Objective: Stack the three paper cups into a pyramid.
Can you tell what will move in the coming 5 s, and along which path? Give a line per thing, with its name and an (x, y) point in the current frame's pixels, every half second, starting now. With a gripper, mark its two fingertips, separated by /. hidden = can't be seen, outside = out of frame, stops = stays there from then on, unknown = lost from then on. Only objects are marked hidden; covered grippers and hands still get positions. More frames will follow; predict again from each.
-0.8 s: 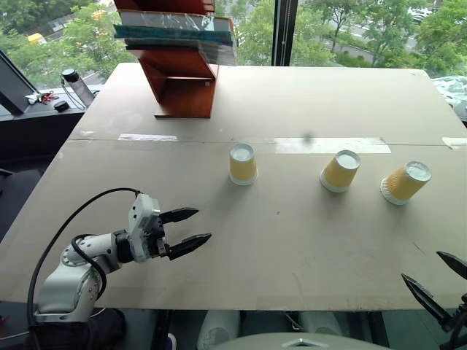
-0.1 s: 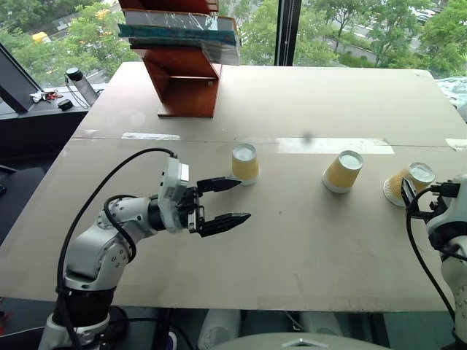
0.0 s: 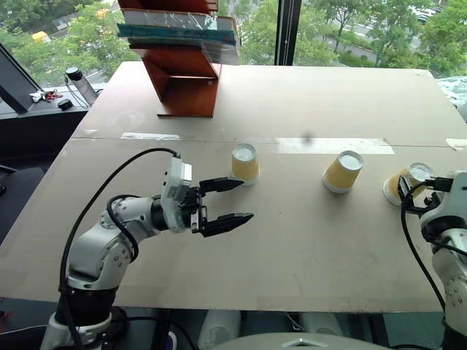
yellow paper cup: (406, 183) (404, 182) (412, 184) (322, 204) (268, 207) (256, 205) stops
yellow paper cup: (339, 171) (339, 171) (339, 171) (339, 171) (339, 171) (339, 171) (339, 171) (338, 170) (337, 173) (312, 194) (296, 209)
left gripper: (244, 182)/(254, 214) (243, 184)/(252, 217) (242, 189)/(250, 222) (231, 191)/(239, 223) (215, 194)/(223, 225) (199, 196)/(206, 229) (203, 195)/(207, 229) stops
right gripper: (401, 175)/(436, 179) (398, 171)/(427, 174) (407, 176)/(430, 174) (319, 203)/(334, 187) (266, 210)/(277, 187) (256, 210)/(267, 178) (298, 184)/(320, 158) (326, 164)/(353, 151) (326, 166)/(352, 155) (302, 192)/(322, 173) (283, 214)/(302, 187)

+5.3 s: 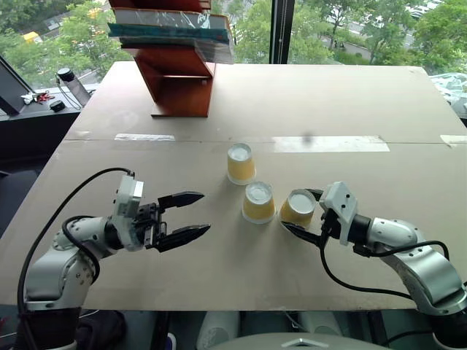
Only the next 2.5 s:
yellow paper cup: (242, 164) (245, 158) (250, 150) (259, 150) (285, 177) (285, 181)
left gripper: (204, 195)/(211, 225) (217, 169)/(227, 192) (234, 149)/(244, 166) (253, 138)/(262, 152) (279, 160)/(287, 182) (278, 156)/(285, 190)
right gripper: (281, 221)/(302, 190) (300, 220)/(321, 186) (318, 225)/(343, 188) (335, 231)/(363, 191) (344, 241)/(374, 202) (346, 242)/(376, 203)

